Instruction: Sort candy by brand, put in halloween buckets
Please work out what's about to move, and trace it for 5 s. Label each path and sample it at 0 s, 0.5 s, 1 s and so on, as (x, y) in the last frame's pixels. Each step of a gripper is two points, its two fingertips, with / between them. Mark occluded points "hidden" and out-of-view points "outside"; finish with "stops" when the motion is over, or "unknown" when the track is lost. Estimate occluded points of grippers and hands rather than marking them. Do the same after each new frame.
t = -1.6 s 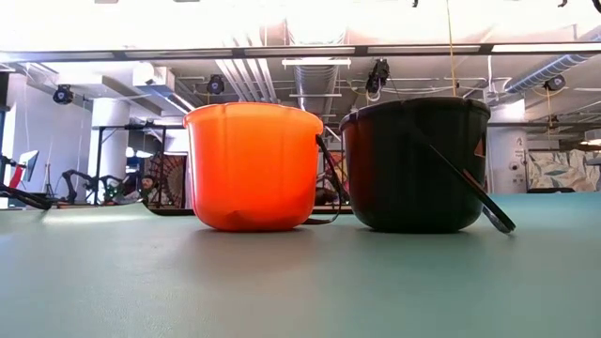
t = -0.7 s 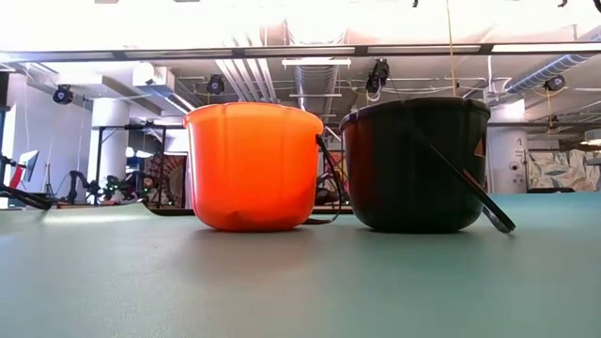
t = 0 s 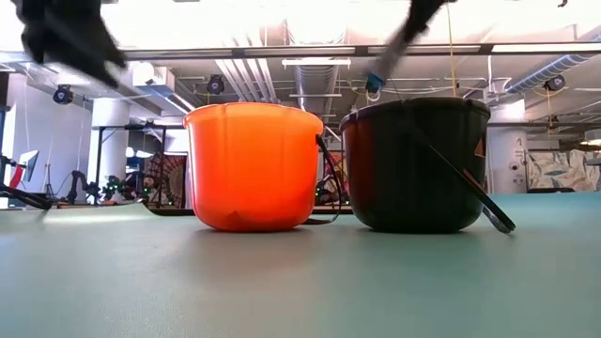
robot's left gripper: (120, 76)/(128, 59) (95, 175)/(107, 162) (89, 212)/(99, 206) outside outside (24, 193)/(14, 197) (159, 107)/(159, 107) (157, 67)/(157, 66) (170, 22)/(170, 21) outside (167, 2)/(167, 1)
robot's right gripper: (404, 32)/(404, 32) (413, 115)/(414, 115) (394, 45)/(406, 56) outside/(385, 16) outside outside outside outside (370, 5)/(370, 6) outside outside

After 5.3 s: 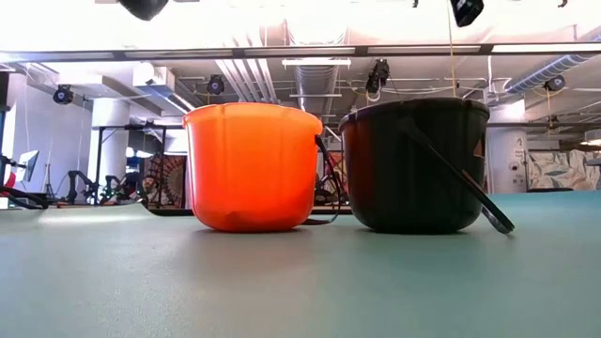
robot's left gripper: outside outside outside (149, 18)/(149, 17) (147, 39)/(147, 38) (148, 46)/(147, 46) (150, 68)/(150, 68) (150, 80)/(149, 79) stops
robot's right gripper: outside (455, 5)/(455, 6) (456, 28)/(455, 28) (456, 37)/(456, 38) (475, 31)/(475, 32) (489, 10)/(489, 11) (508, 16)/(508, 17) (512, 20)/(511, 20) (512, 35)/(511, 35) (481, 83)/(481, 84) (482, 85)/(481, 86)

